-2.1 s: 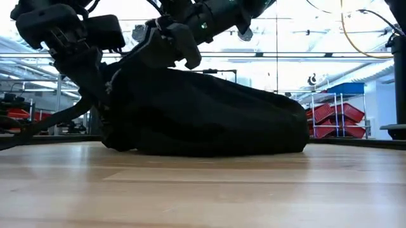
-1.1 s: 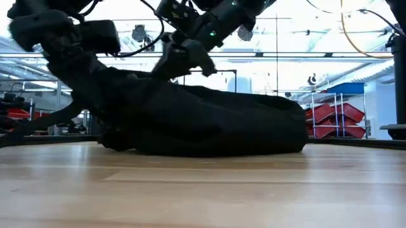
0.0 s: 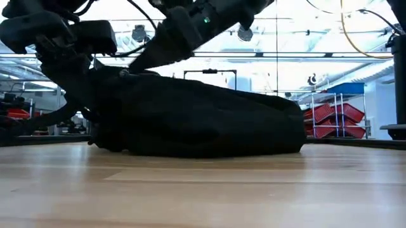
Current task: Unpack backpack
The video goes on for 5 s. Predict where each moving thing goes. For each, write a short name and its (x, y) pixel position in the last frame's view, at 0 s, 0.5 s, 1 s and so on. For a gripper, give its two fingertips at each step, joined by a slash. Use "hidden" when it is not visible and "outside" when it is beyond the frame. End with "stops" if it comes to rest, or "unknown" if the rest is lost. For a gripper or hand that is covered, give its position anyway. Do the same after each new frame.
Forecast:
black backpack: (190, 114) (189, 116) (189, 115) (189, 116) (187, 115) (180, 116) (160, 115) (151, 113) (161, 116) (171, 120) (170, 120)
left gripper: (92, 117)/(97, 113) (91, 117)/(96, 114) (91, 117)/(96, 114) (91, 117)/(96, 114) (87, 116)/(92, 113) (76, 117)/(82, 113) (52, 117)/(58, 113) (53, 111)/(61, 107) (96, 82)/(104, 74) (127, 33)/(130, 20) (101, 5)/(104, 1)
right gripper: (130, 72)/(128, 68) (131, 89)/(128, 85) (115, 80)/(113, 76) (114, 86)/(111, 83) (167, 87)/(164, 84) (209, 103)/(206, 102) (247, 110)/(244, 110) (261, 109)/(258, 108) (256, 101)/(254, 101) outside (276, 10)/(275, 6)

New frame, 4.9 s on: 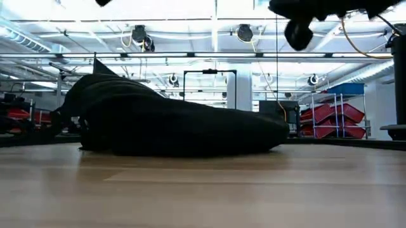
left gripper: (101, 6)/(105, 2) (99, 3)/(102, 1) outside outside (69, 19)/(72, 6) (78, 32)/(81, 24) (90, 48)/(90, 45) (97, 56)/(97, 53) stops
right gripper: (270, 10)/(269, 6) (298, 9)/(298, 4) (326, 4)/(325, 1) (327, 43)/(326, 40) (324, 54)/(325, 51) stops

